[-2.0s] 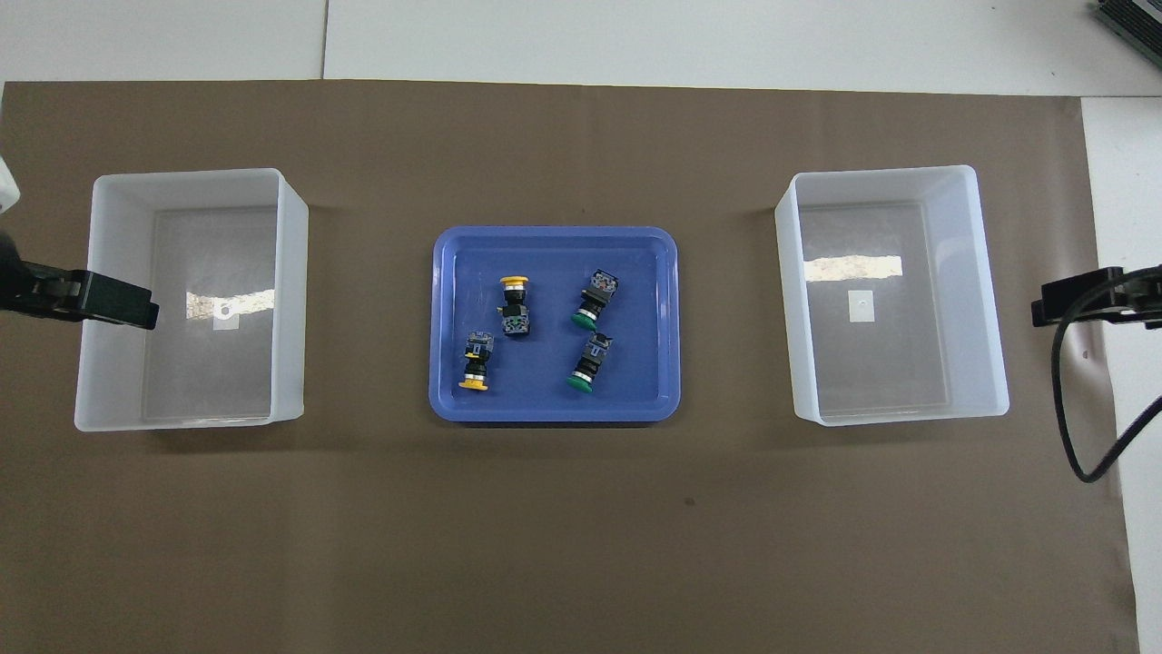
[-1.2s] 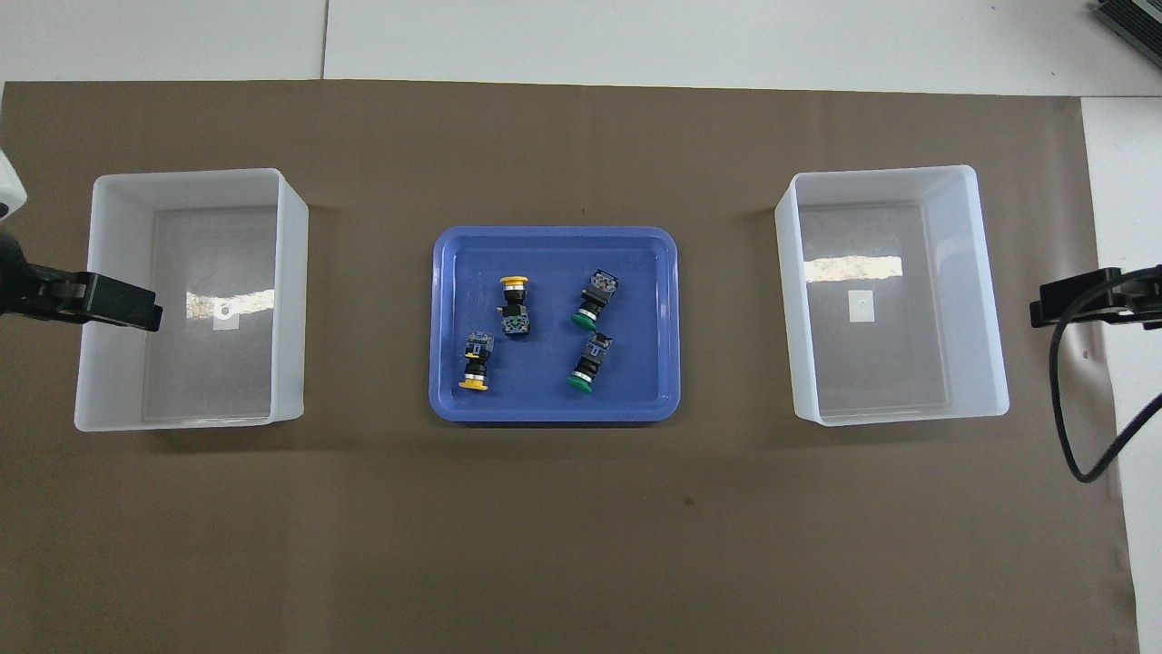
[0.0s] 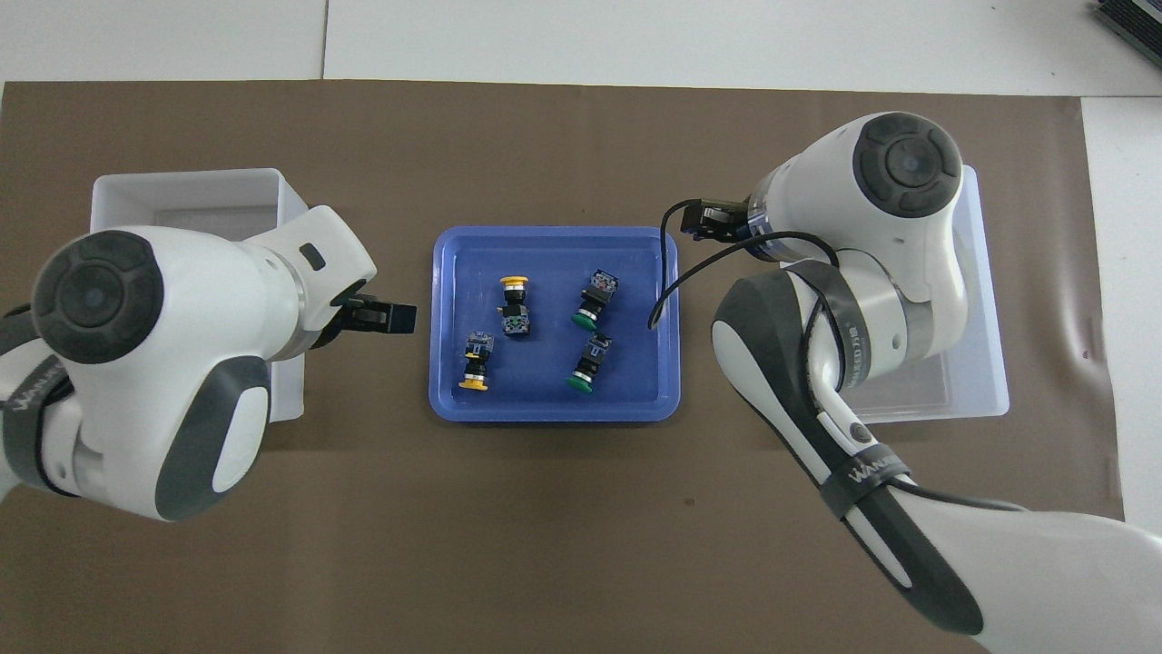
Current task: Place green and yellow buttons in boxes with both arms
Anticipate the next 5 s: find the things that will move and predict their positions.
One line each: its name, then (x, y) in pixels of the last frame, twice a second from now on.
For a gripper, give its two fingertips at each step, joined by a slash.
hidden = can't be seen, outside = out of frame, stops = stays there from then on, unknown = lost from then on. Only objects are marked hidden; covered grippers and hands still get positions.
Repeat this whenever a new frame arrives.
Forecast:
yellow push button: (476, 362) (476, 362) (476, 362) hidden (490, 363) (407, 301) (260, 239) (214, 245) (209, 257) (237, 254) (236, 247)
green push button: (594, 298) (594, 298) (594, 298) (598, 301) (603, 294) (761, 244) (905, 224) (901, 246) (883, 259) hidden (882, 260)
robot's left gripper: (407, 314)/(330, 303) (466, 333)/(397, 321) (498, 352)/(434, 341) (511, 360)/(449, 350) (495, 351)/(474, 350) (427, 274)/(402, 275) (278, 235)/(253, 235) (214, 247)/(188, 245) (230, 253)/(207, 252) (252, 251)/(230, 250) (253, 231)/(205, 229)
robot's right gripper: (763, 246)/(694, 231) (655, 282)/(592, 267) (641, 294)/(580, 280) (628, 307)/(589, 299) (638, 275)/(608, 267) (843, 203)/(808, 197) (924, 224)/(891, 224) (912, 250)/(883, 253) (925, 232)/(860, 237) (799, 242)/(730, 229) (668, 302)/(603, 285)

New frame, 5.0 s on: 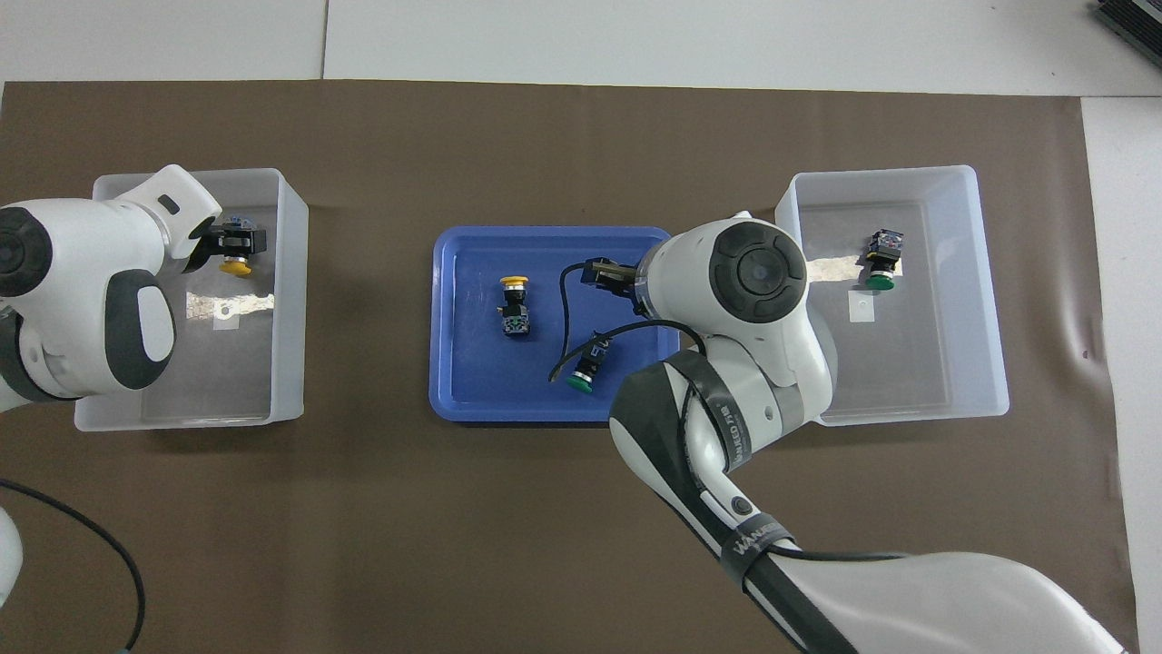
yellow push button: (514, 305) (514, 305) (514, 305) (514, 305) (514, 305) (514, 305) hidden hidden (292, 223) (222, 220) (190, 229)
green push button: (590, 362) (590, 362) (590, 362) (595, 350) (840, 270) (885, 293) (864, 308) (833, 312) stops
robot's left gripper: (254, 235)/(211, 233) (236, 207)/(162, 203) (334, 213)/(262, 205) (447, 237)/(379, 233) (532, 273)/(470, 271) (546, 307)/(490, 304) (538, 305)/(508, 305) (440, 254)/(407, 257) (294, 223)/(257, 225) (213, 226)/(176, 225) (204, 232)/(169, 232)
robot's right gripper: (676, 297)/(611, 279) (630, 341)/(567, 328) (611, 354)/(581, 348) (652, 306)/(630, 299) (869, 252)/(843, 250) (884, 283)/(861, 284) (879, 299)/(843, 301) (921, 266)/(853, 268) (985, 255)/(905, 255) (1117, 263)/(1022, 254) outside/(1063, 278)

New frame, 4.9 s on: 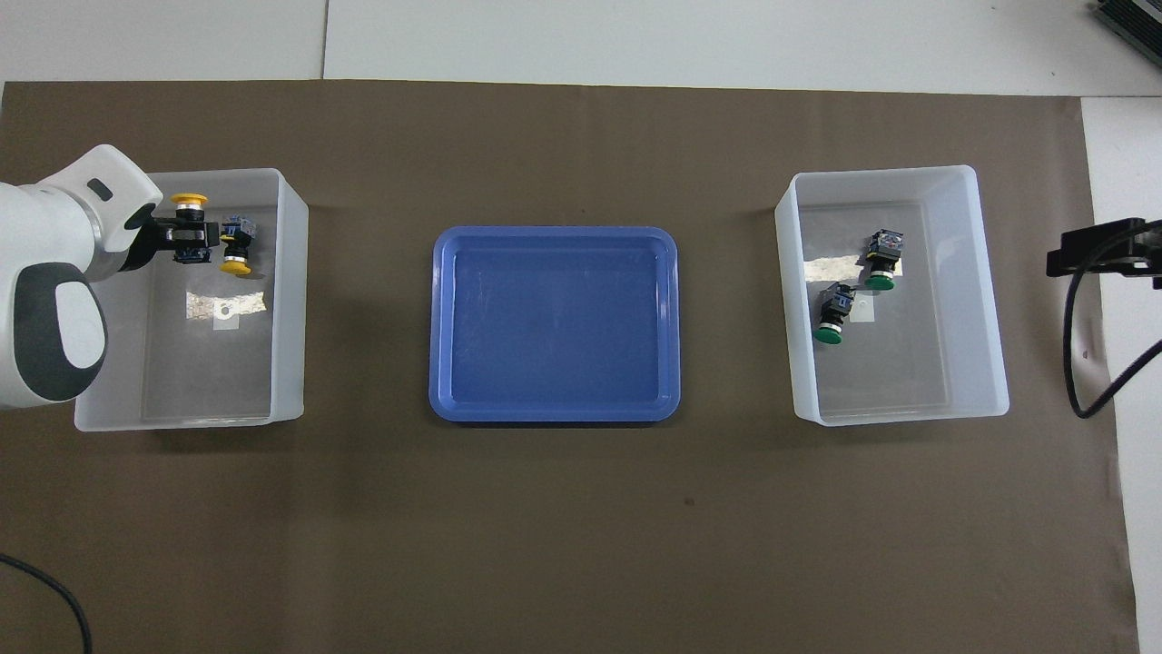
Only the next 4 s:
yellow push button: (191, 227) (189, 234) (210, 243) stops
robot's left gripper: (205, 232)/(169, 232) (204, 235)/(169, 234) (215, 237)/(170, 235) (209, 219)/(139, 216) (240, 236)/(164, 231) (219, 256)/(130, 249) (170, 239)/(71, 231) (161, 286)/(60, 277) (158, 301)/(57, 293)
robot's right gripper: outside/(1069, 277) outside/(1055, 278) (1141, 295)/(1037, 290) stops

